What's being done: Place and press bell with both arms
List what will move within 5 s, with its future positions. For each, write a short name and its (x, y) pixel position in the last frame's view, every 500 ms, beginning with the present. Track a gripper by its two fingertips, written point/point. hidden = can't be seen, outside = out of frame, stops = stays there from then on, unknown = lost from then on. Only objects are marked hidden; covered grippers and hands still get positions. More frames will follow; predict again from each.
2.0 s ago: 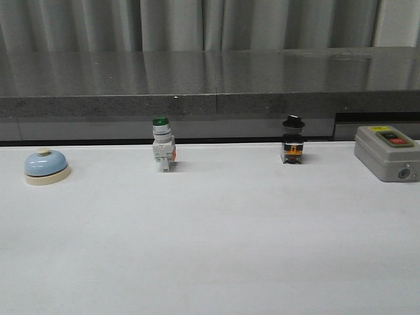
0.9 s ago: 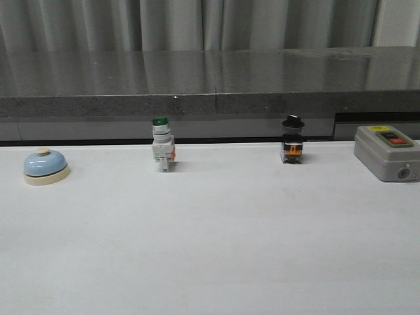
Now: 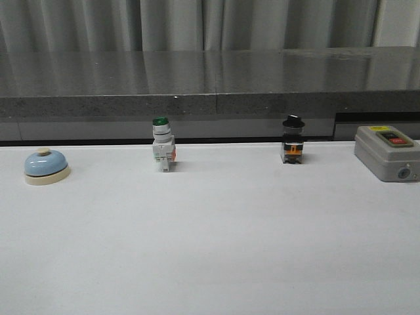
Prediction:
blue bell with cream base: (47, 167) (47, 167) (47, 167) (47, 167) (47, 159) (50, 123) (85, 94) (184, 125) (220, 183) (224, 196) (226, 201)
robot's left gripper: outside outside outside/(33, 122) (19, 157)/(62, 156) (27, 176)/(65, 176) (31, 167)/(61, 168) (64, 91)/(95, 92) (173, 129)/(206, 136) (204, 190)/(237, 204) (205, 186)/(242, 202) (186, 99)/(196, 100)

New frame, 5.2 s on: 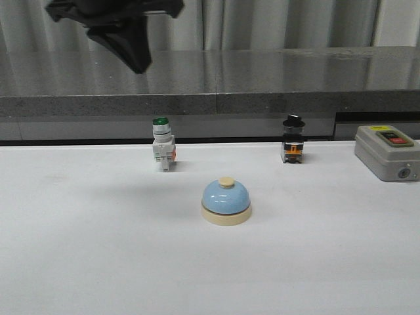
robot's left gripper: (138, 66)/(139, 66) outside outside outside outside outside outside stops
robot's right gripper: outside outside outside outside outside outside outside outside outside outside (413, 77)/(413, 77)

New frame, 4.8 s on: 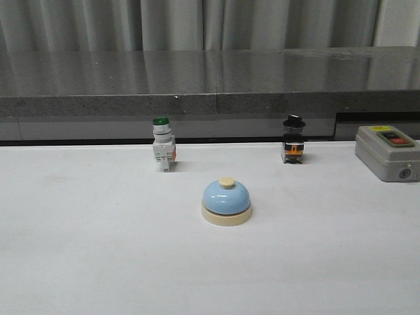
robot's right gripper: outside (310, 104)/(310, 104) (229, 160)/(229, 160) (224, 181)/(224, 181) (282, 118)/(282, 118) (411, 99)/(411, 99) outside outside outside outside outside

